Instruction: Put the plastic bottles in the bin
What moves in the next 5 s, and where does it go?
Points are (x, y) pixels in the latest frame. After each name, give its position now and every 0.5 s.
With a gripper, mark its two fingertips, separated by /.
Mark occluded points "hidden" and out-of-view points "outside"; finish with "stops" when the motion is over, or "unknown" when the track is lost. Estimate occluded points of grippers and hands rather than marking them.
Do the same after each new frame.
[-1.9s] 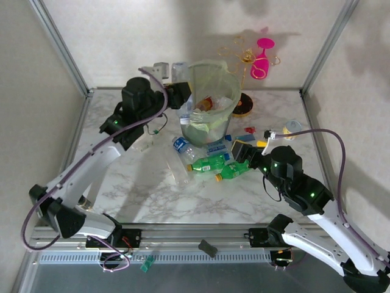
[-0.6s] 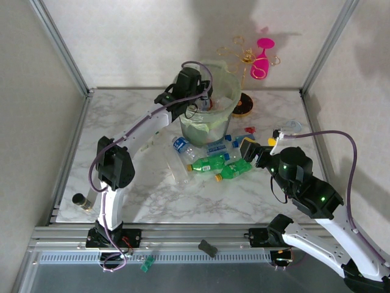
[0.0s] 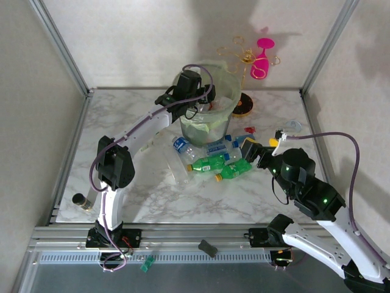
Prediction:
green bottle with yellow cap: (235, 170) (235, 170) (235, 170) (235, 170) (235, 170) (235, 170) (235, 170) (236, 171) (237, 173) (239, 173) (242, 165)
robot's left gripper: (197, 91)/(212, 90) (194, 82)/(210, 81) (176, 83)/(192, 82) (154, 124)/(169, 124) (160, 136)/(176, 136) (162, 138)/(177, 139) (162, 138)/(177, 139) (162, 138)/(177, 139) (162, 138)/(177, 139) (162, 138)/(177, 139) (164, 140)/(179, 142)
robot's right gripper: (247, 139)/(268, 140) (247, 139)/(269, 141) (244, 140)/(265, 142) (238, 149)/(256, 154) (240, 155)/(257, 165) (239, 157)/(254, 169) (239, 161)/(251, 174) (236, 161)/(247, 174) (236, 161)/(245, 172) (238, 163)/(244, 171) (244, 160)/(250, 166)

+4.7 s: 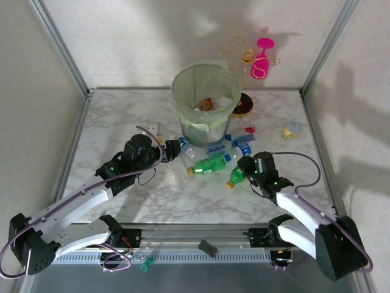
green bottle with yellow cap: (240, 172) (243, 160) (243, 141) (234, 98) (215, 81) (200, 93) (197, 100) stops
robot's left gripper: (162, 140)/(178, 140) (163, 137)/(179, 139) (151, 133)/(168, 135) (146, 135)/(163, 137) (144, 135)/(161, 137) (145, 136)/(163, 138) (145, 135)/(162, 137) (144, 135)/(162, 136) (145, 138)/(164, 137) (126, 130)/(143, 119) (137, 141)/(146, 122)
robot's right gripper: (241, 162)/(247, 169) (244, 158)/(250, 164) (241, 132)/(249, 137) (232, 86)/(241, 89) (211, 67)/(221, 69) (190, 91)/(201, 90) (190, 89)/(208, 88) (206, 71)/(226, 72) (223, 120)/(241, 121) (233, 135)/(250, 137) (236, 139)/(253, 141)

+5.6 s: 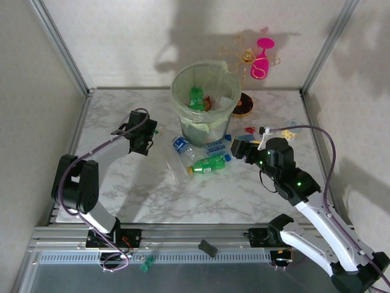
clear bottle with green neck band: (145, 140) (145, 140) (142, 139) (136, 135) (127, 123) (133, 112) (157, 79) (189, 63) (207, 68) (207, 82) (209, 92)
robot's left gripper: (147, 146)/(153, 126) (144, 145)/(150, 126) (140, 144)/(145, 128) (136, 141)/(140, 131) (126, 130)/(130, 118) (128, 111)/(136, 103) (156, 74)/(166, 70) (189, 56)/(200, 53) (203, 64)/(214, 62) (204, 79)/(215, 77) (204, 92)/(215, 91)
robot's right gripper: (235, 141)/(252, 143) (234, 141)/(252, 143) (234, 140)/(252, 142) (236, 139)/(254, 141) (236, 137)/(252, 137) (230, 140)/(243, 138) (232, 140)/(245, 139) (236, 141)/(250, 140) (238, 143)/(254, 142) (262, 140)/(279, 141) (259, 140)/(277, 142)

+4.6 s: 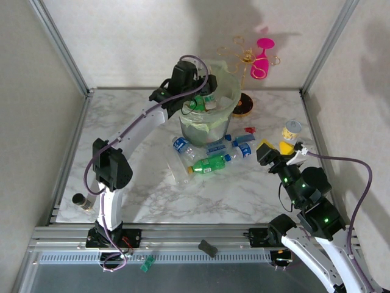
clear bottle with green neck band: (207, 85) (209, 93) stops
robot's left gripper: (203, 82)/(215, 81) (204, 93)/(215, 92) (200, 93)/(217, 91) (190, 78)/(207, 76) (162, 96)/(179, 94) (139, 115)/(157, 113) (138, 129)/(156, 128) (140, 130)/(158, 129) stops
robot's right gripper: (262, 140)/(279, 142) (259, 140)/(277, 142) (256, 140)/(274, 142) (251, 139)/(269, 140) (247, 138)/(262, 139) (240, 141)/(253, 143) (233, 154)/(247, 161) (230, 158)/(241, 169) (240, 142)/(250, 154) (240, 142)/(249, 154) (240, 145)/(246, 153)

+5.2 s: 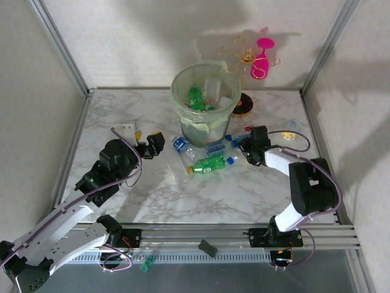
clear Pepsi bottle with blue cap: (244, 151) (250, 150) (250, 144) (249, 127) (232, 102) (216, 84) (209, 92) (206, 95) (202, 96) stops
robot's left gripper: (141, 131)/(160, 131) (141, 131)/(159, 131) (146, 131)/(163, 132) (149, 121)/(166, 121) (145, 124)/(163, 123) (144, 124)/(162, 123) (143, 124)/(162, 123) (143, 123)/(161, 123) (142, 123)/(161, 122) (141, 124)/(160, 123) (140, 127)/(159, 126)
robot's right gripper: (241, 146)/(247, 154) (250, 145)/(255, 152) (251, 139)/(256, 145) (249, 125)/(255, 128) (228, 94)/(235, 96) (212, 82)/(220, 83) (205, 89)/(213, 90) (202, 91)/(216, 92) (207, 82)/(226, 83) (218, 101)/(233, 103) (238, 121)/(253, 124)

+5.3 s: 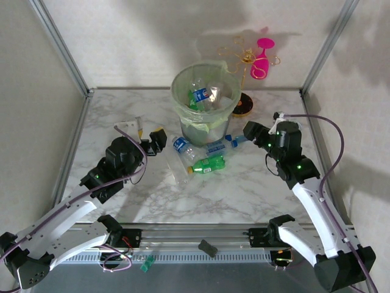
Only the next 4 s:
clear bottle with blue and red label: (243, 135) (243, 135) (243, 135) (243, 135) (243, 135) (244, 135) (245, 136) (252, 132) (258, 127)
robot's right gripper: (248, 125)/(262, 131) (244, 128)/(255, 137) (238, 127)/(248, 138) (236, 124)/(246, 137) (241, 124)/(249, 138) (246, 126)/(253, 141) (246, 129)/(251, 140) (254, 125)/(258, 135) (270, 121)/(274, 131)

